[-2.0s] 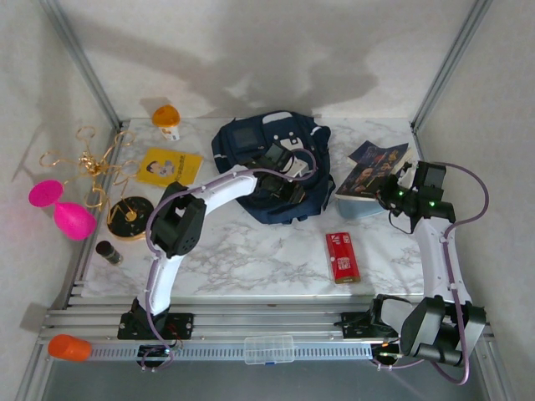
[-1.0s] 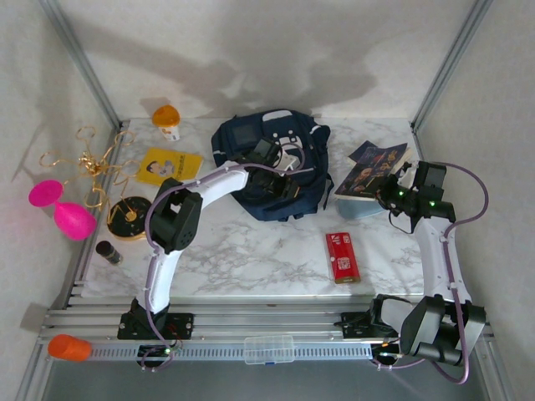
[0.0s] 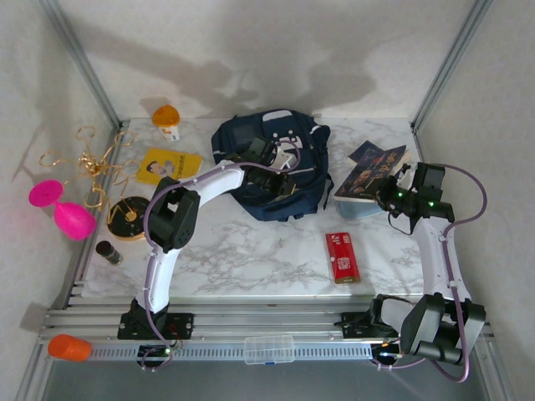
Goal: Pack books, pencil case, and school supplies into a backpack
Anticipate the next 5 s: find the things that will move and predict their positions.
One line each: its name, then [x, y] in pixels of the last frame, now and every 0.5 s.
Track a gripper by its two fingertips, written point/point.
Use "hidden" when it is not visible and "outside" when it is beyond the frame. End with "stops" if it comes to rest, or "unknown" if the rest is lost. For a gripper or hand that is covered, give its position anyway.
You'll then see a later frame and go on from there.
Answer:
navy backpack: [271, 164] [271, 164] [271, 166] [272, 174] [273, 180] stops
dark illustrated book: [370, 174] [367, 174] [352, 178] [313, 181] [276, 168] [275, 170] [275, 170] [278, 165] hidden hidden hidden
left gripper: [292, 192]/[288, 195] [292, 187]/[289, 189] [296, 178]/[292, 181] [297, 165]/[294, 167] [292, 160]/[288, 162] [289, 162]/[286, 165] [289, 162]/[286, 165] [289, 165]/[286, 167] [285, 181]/[283, 195] [242, 185]/[237, 194] [180, 178]/[205, 192]
right gripper: [365, 188]/[369, 193] [363, 188]/[367, 194] [352, 191]/[355, 196] [317, 194]/[321, 199] [285, 182]/[289, 186] [292, 181]/[295, 189] [291, 196]/[293, 206] [303, 185]/[305, 195] [324, 181]/[324, 191] [291, 181]/[291, 191] [273, 180]/[273, 190]

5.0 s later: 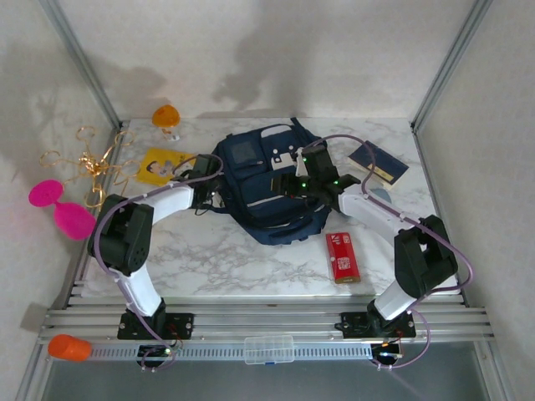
yellow book: [169, 169] [169, 169] [169, 169] [168, 166] [169, 163] [173, 162] [174, 163] [174, 170] [174, 179] stops
left gripper: [180, 178]/[205, 192] [167, 166]/[194, 185] [168, 166]/[191, 184] [169, 164]/[190, 182] [171, 163]/[189, 180] [173, 165]/[190, 176] [179, 163]/[192, 174] [185, 159]/[200, 176] [190, 154]/[208, 178] stops

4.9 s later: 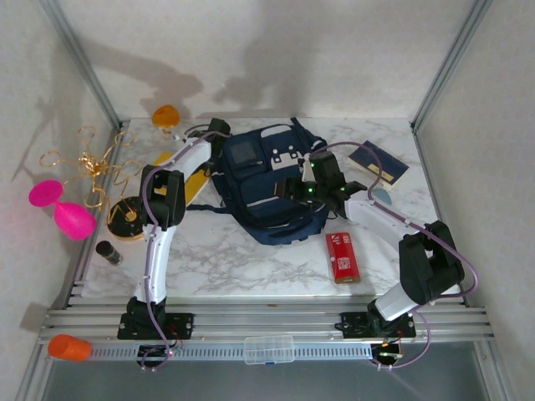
yellow book: [178, 179] [177, 185] [179, 193] [181, 198] [184, 202] [193, 214] [203, 231] stops
left gripper: [192, 155]/[208, 174] [187, 160]/[205, 183] [189, 170]/[205, 196] [190, 176]/[206, 204] [190, 179]/[206, 207] [193, 192]/[212, 216] [199, 218]/[221, 232] [191, 232]/[198, 246] [188, 239]/[194, 251] stops
right gripper: [275, 184]/[275, 195] [275, 184]/[275, 195] [275, 184]/[275, 195] [275, 184]/[275, 195] [274, 184]/[274, 195] [268, 191]/[268, 202] [242, 216]/[242, 228] [211, 215]/[212, 227] [206, 217]/[207, 229] [204, 219]/[205, 231] [203, 222]/[206, 233]

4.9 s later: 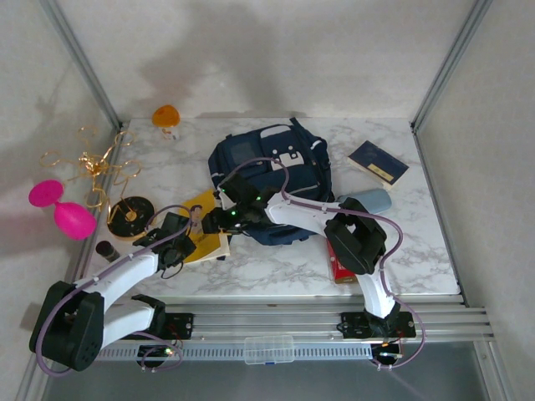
yellow book: [201, 228] [201, 228] [201, 216] [232, 168] [299, 175] [287, 204] [288, 209] [290, 209] [298, 206] [333, 197] [368, 188]
left gripper: [188, 240]/[194, 251] [188, 240]/[194, 251] [183, 211]/[191, 220] [188, 167]/[198, 178] [229, 169]/[237, 179] [248, 184]/[254, 195] [269, 199]/[272, 210] [270, 206]/[272, 217] [276, 211]/[276, 222] [292, 218]/[286, 228] [309, 225]/[296, 234]
right gripper: [202, 221]/[205, 232] [208, 227]/[210, 234] [201, 214]/[202, 221] [243, 167]/[244, 173] [305, 163]/[305, 169] [294, 204]/[295, 211] [298, 209]/[301, 218] [291, 214]/[295, 220] [299, 214]/[302, 220] [330, 209]/[333, 214] [361, 204]/[364, 209]

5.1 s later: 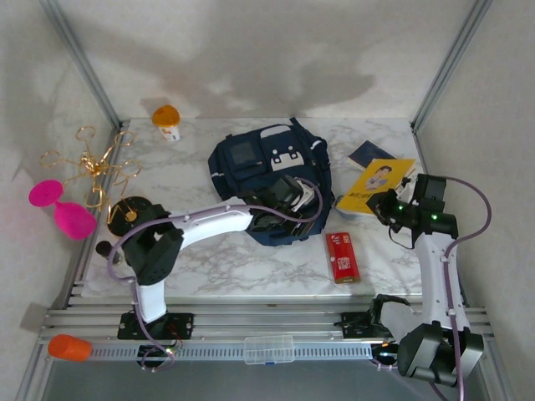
navy backpack: [271, 182] [271, 182] [272, 181] [270, 182] [265, 182] [261, 181] stops
yellow book: [375, 186] [370, 189] [366, 191] [330, 197] [279, 193] [265, 176] [264, 173] [262, 170] hidden hidden hidden
left gripper: [312, 226]/[298, 235] [306, 219]/[296, 226] [301, 212]/[294, 217] [293, 187]/[288, 191] [284, 163]/[281, 165] [276, 165]/[272, 167] [275, 166]/[272, 168] [275, 171]/[271, 175] [276, 196]/[269, 206] [303, 187]/[296, 202] [314, 189]/[307, 206]
right gripper: [367, 203]/[370, 208] [364, 205]/[368, 210] [361, 207]/[365, 212] [332, 213]/[335, 217] [286, 205]/[290, 209] [270, 188]/[273, 194] [268, 191]/[271, 199] [280, 189]/[282, 200] [349, 170]/[346, 179] [390, 163]/[390, 173] [389, 166]/[390, 176]

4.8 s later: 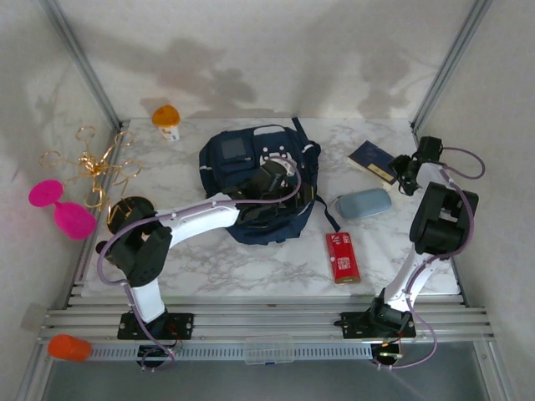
navy book with yellow label: [378, 164] [378, 164] [376, 162] [371, 158] [369, 157] [369, 156] [370, 156] [361, 155] [351, 155] [350, 154] [330, 150]
left gripper: [313, 190]/[306, 206] [316, 189]/[308, 205] [316, 189]/[308, 205] [316, 189]/[308, 205] [316, 184]/[310, 201] [317, 178]/[312, 195] [317, 175]/[313, 191] [318, 173]/[315, 189] [319, 171]/[317, 186] [315, 171]/[312, 186] [311, 175]/[308, 189]
right gripper: [390, 164]/[390, 175] [386, 169]/[390, 180] [385, 172]/[389, 179] [386, 163]/[389, 169] [383, 156]/[386, 161] [379, 150]/[382, 156] [376, 144]/[380, 151] [369, 146]/[372, 153] [361, 149]/[363, 156] [351, 141]/[351, 148] [327, 137]/[326, 144]

